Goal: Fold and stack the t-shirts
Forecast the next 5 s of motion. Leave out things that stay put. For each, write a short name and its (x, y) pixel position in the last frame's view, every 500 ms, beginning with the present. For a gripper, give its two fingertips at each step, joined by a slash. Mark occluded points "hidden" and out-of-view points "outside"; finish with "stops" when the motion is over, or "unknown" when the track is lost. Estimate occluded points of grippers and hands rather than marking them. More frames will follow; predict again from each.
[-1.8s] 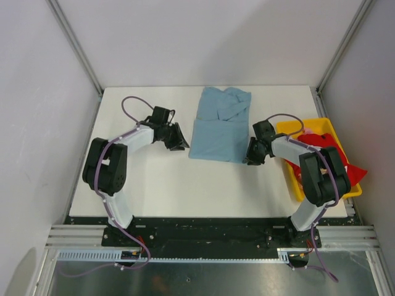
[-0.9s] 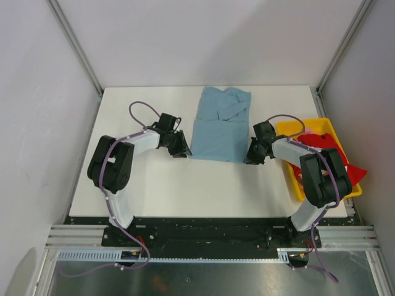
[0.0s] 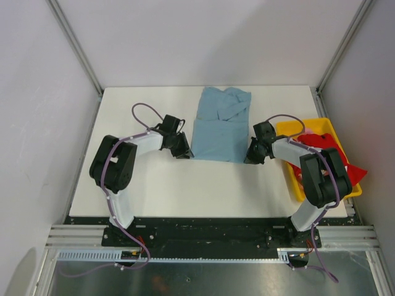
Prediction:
blue printed t-shirt: (222, 126) (221, 127) (221, 149) (222, 147) (224, 138) (224, 132) (223, 137) (220, 159) (215, 167) (214, 159) (213, 156)
robot's left gripper: (191, 157)/(193, 156) (193, 160)/(193, 160) (189, 182)/(189, 182) (190, 180)/(190, 180) (202, 126)/(202, 126) (207, 108)/(207, 108) (203, 123)/(203, 123) (191, 152)/(191, 152) (187, 151)/(187, 151) (185, 140)/(185, 140) (183, 133)/(183, 133)
robot's right gripper: (246, 162)/(246, 162) (245, 163)/(245, 163) (246, 186)/(246, 186) (252, 188)/(252, 188) (256, 137)/(256, 137) (250, 113)/(250, 113) (244, 121)/(244, 121) (240, 150)/(240, 150) (245, 144)/(245, 144) (241, 137)/(241, 137) (239, 129)/(240, 129)

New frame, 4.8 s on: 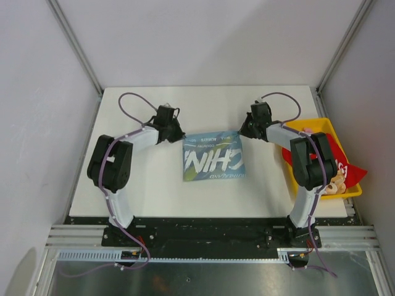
blue printed t-shirt: (213, 156) (212, 155) (212, 154) (213, 154) (214, 154) (214, 154) (214, 154) (214, 153) (213, 153) (199, 141) (175, 123)
robot's left gripper: (184, 136)/(184, 136) (172, 130)/(181, 125) (194, 144)/(194, 144) (187, 133)/(187, 133) (187, 128)/(187, 128) (177, 134)/(182, 130) (178, 152)/(186, 147) (182, 149)/(188, 146) (187, 149)/(188, 148) (176, 129)/(176, 129) (152, 109)/(152, 109)
robot's right gripper: (240, 132)/(240, 132) (239, 123)/(244, 125) (229, 140)/(229, 140) (232, 143)/(235, 144) (231, 140)/(235, 141) (219, 166)/(223, 167) (218, 170)/(222, 171) (218, 158)/(223, 158) (222, 155)/(228, 156) (231, 155)/(236, 156) (237, 155)/(243, 156)

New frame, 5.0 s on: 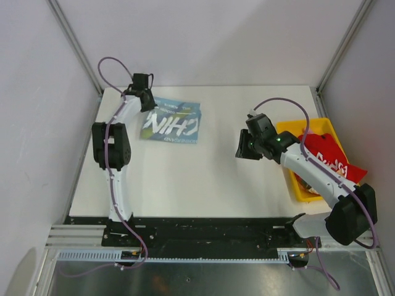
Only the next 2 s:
blue printed t-shirt: (173, 121) (154, 113) (143, 109) (139, 108) (137, 106)
robot's left gripper: (151, 109)/(151, 109) (132, 103)/(132, 103) (121, 103)/(121, 103) (114, 95)/(114, 95) (110, 106)/(124, 98)

